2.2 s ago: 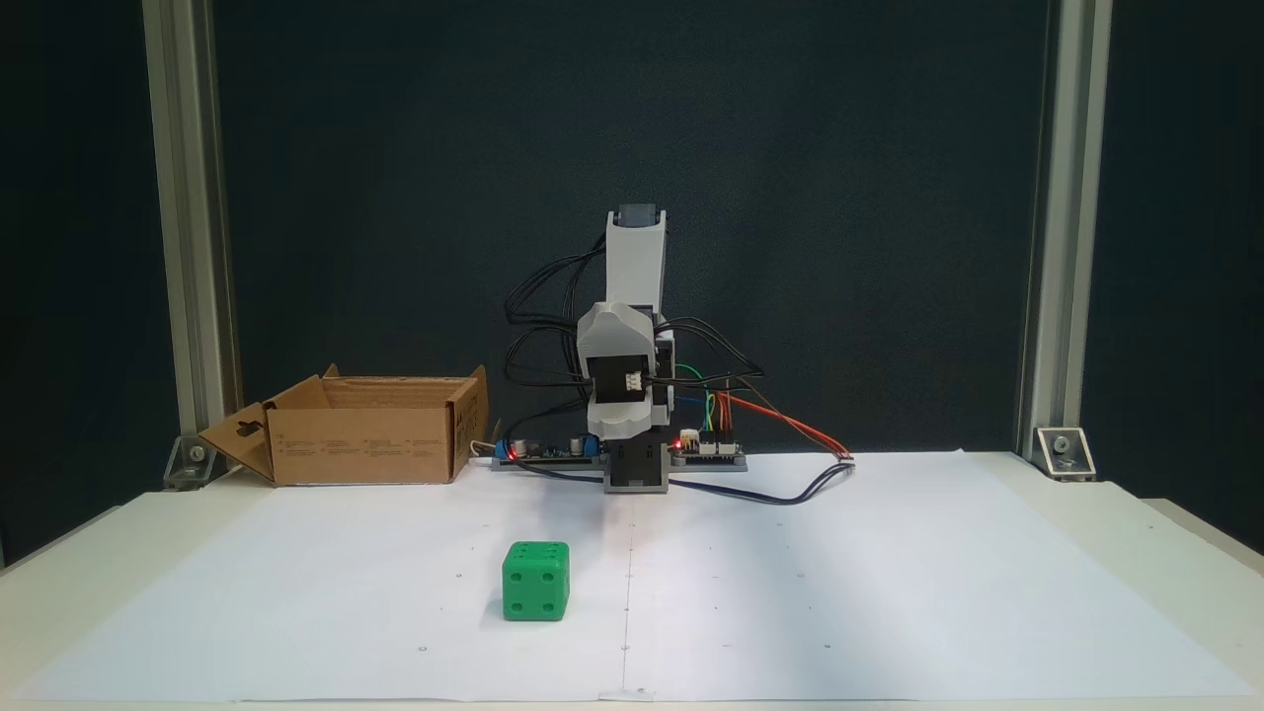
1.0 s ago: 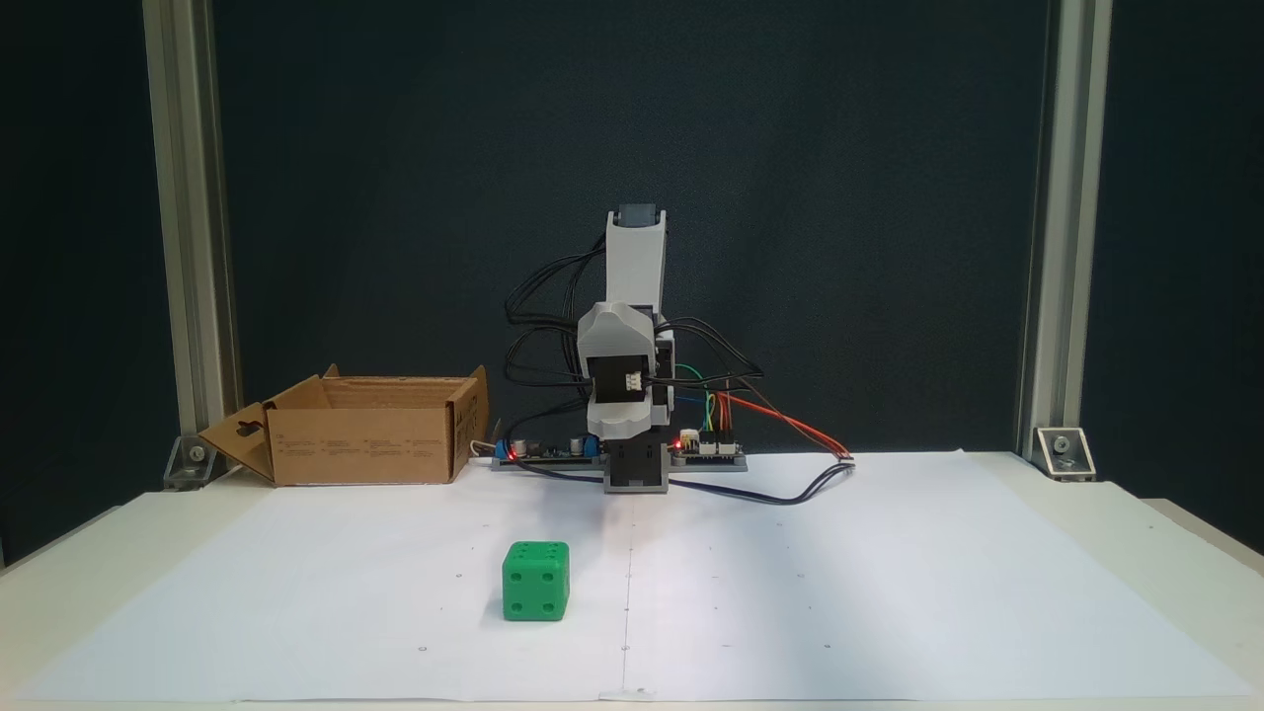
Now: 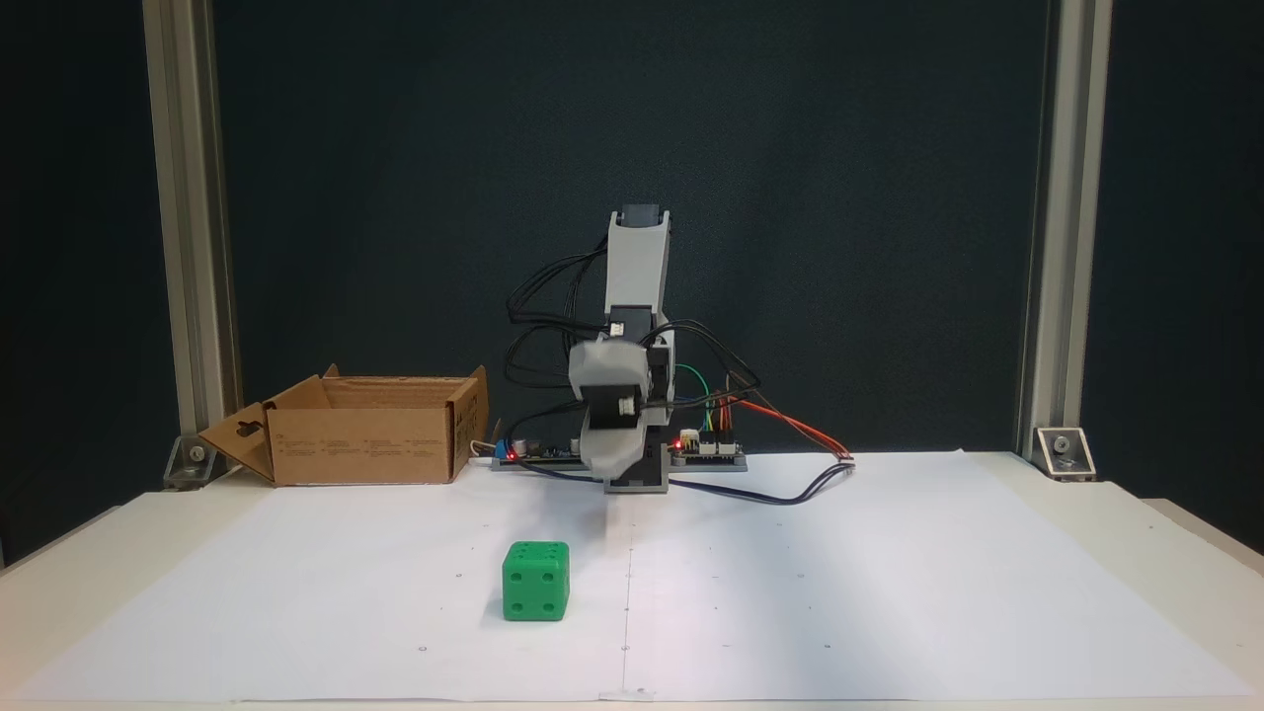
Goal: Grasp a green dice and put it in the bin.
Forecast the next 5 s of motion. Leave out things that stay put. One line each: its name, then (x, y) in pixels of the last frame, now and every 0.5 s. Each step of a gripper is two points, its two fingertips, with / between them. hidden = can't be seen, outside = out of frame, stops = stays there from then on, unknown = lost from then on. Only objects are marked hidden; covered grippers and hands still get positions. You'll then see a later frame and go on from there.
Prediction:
robot gripper: (600, 365)/(606, 474) (593, 383)/(606, 474) (568, 325)/(592, 379) (558, 371)/(581, 392) (551, 430)/(571, 435) (545, 492)/(561, 480) (529, 510)/(551, 495) (522, 537)/(548, 515) (525, 567)/(551, 540) (524, 594)/(549, 564) (525, 614)/(545, 580)

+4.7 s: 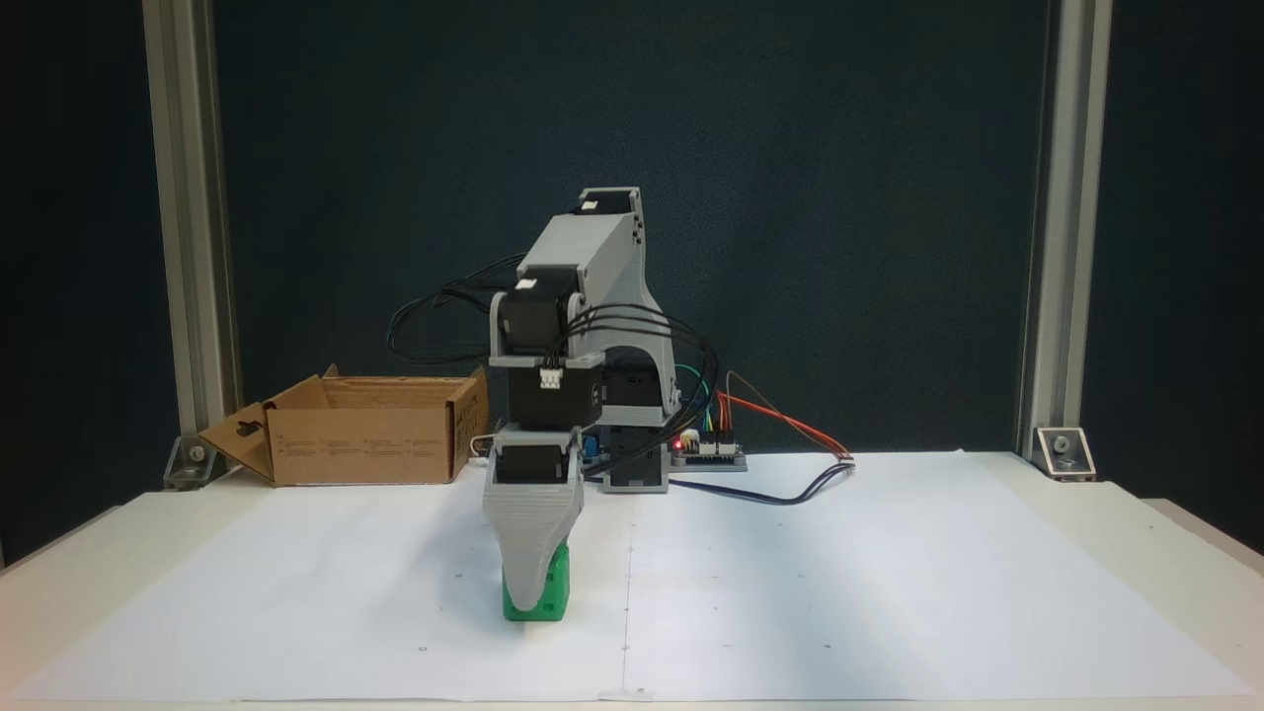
green dice: (535, 581) (535, 581) (538, 542) (545, 446) (506, 348) (408, 333) (359, 375) hidden hidden hidden hidden
robot gripper: (523, 606)/(547, 575) (526, 619)/(543, 583) (531, 587)/(544, 555) (541, 488)/(551, 472) (484, 369)/(523, 370) (368, 342)/(427, 357) (326, 386)/(387, 397) (337, 402)/(409, 409) (310, 342)/(383, 373) (321, 260)/(386, 335) (556, 269)/(568, 358)

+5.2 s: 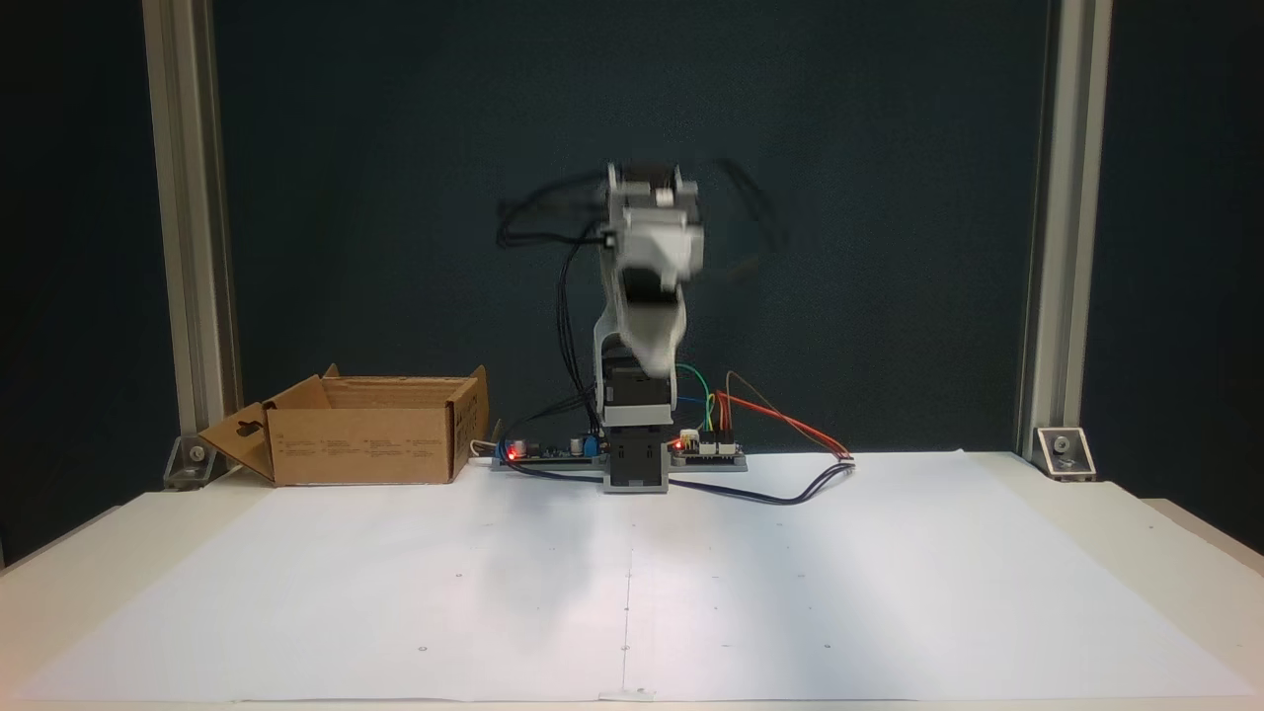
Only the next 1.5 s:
robot gripper: (671, 282)/(658, 373) (664, 383)/(650, 476) (645, 317)/(641, 357) (636, 283)/(636, 302)

